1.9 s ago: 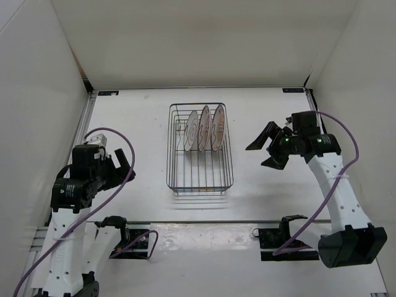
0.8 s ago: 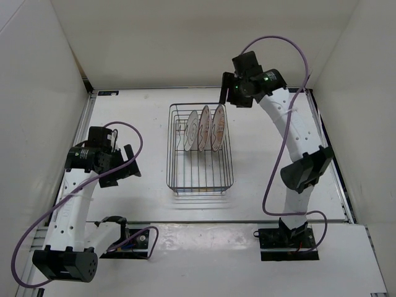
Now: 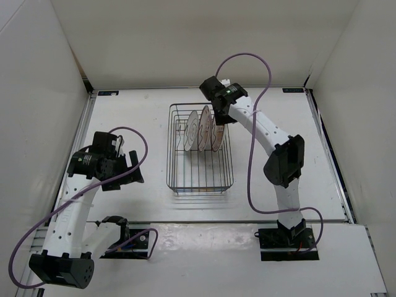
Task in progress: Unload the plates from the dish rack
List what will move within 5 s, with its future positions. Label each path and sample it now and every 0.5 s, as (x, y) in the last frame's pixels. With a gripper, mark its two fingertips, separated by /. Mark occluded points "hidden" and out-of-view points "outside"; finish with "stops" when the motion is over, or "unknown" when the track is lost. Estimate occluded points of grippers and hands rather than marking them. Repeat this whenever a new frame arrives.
orange sunburst plate: (218, 127) (219, 128) (226, 116) (251, 142) (260, 149) (256, 140) (256, 141) (259, 142) stops
robot's left gripper: (121, 187)/(142, 180) (120, 188)/(142, 181) (121, 189)/(143, 182) (124, 190)/(145, 183) (125, 190)/(146, 184) (121, 191)/(143, 186) (119, 191)/(141, 186) (118, 192)/(141, 187) (119, 194)/(141, 189) stops
robot's right gripper: (226, 123)/(233, 122) (229, 120)/(229, 120) (238, 107)/(238, 107) (290, 130)/(290, 130) (279, 155)/(279, 155) (271, 146)/(272, 148) (271, 156)/(275, 161) (267, 110)/(274, 117) (203, 109)/(215, 108) (206, 122)/(217, 119) (211, 123)/(212, 123)

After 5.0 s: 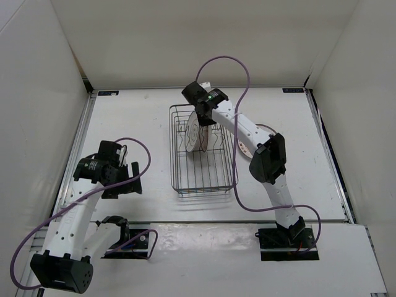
orange sunburst plate: (204, 129) (208, 122) (247, 96) (249, 124) (251, 135) (259, 132) (263, 142) (265, 145) stops
robot's left gripper: (118, 196)/(141, 192) (119, 197)/(141, 193) (119, 198)/(141, 194) (120, 199)/(142, 195) (120, 201)/(142, 197) (120, 201)/(142, 197) (120, 201)/(142, 197) (120, 202)/(142, 198) (121, 201)/(143, 198) (147, 121)/(166, 116) (194, 120)/(213, 121)
robot's right gripper: (211, 123)/(212, 123) (215, 115)/(216, 115) (261, 95)/(262, 96) (258, 130)/(259, 131) (259, 139)/(260, 139) (270, 134)/(270, 135) (271, 144)/(272, 146) (274, 144)/(285, 159) (276, 129)/(286, 142) (265, 126)/(275, 136) (271, 133)/(287, 142)

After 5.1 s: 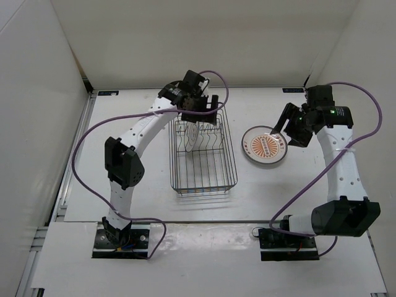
white plate with dark rim: (192, 131) (192, 131) (196, 125) hidden hidden (124, 145) (122, 151) stops
robot's left gripper: (196, 121)/(215, 123) (194, 130)/(207, 131) (198, 124)/(199, 125) (186, 92)/(188, 92) (128, 129)/(130, 129) (132, 144)/(136, 144) (129, 155)/(141, 155) (127, 131)/(147, 122) (114, 152)/(136, 145) (117, 170)/(139, 164) (119, 171)/(141, 165)
robot's right gripper: (272, 133)/(288, 142) (274, 138)/(292, 147) (273, 138)/(290, 148) (266, 139)/(284, 148) (263, 140)/(280, 149) (262, 137)/(279, 146) (257, 137)/(274, 144) (242, 137)/(259, 145) (225, 152)/(242, 158) (224, 158)/(234, 160) (226, 158)/(235, 158)

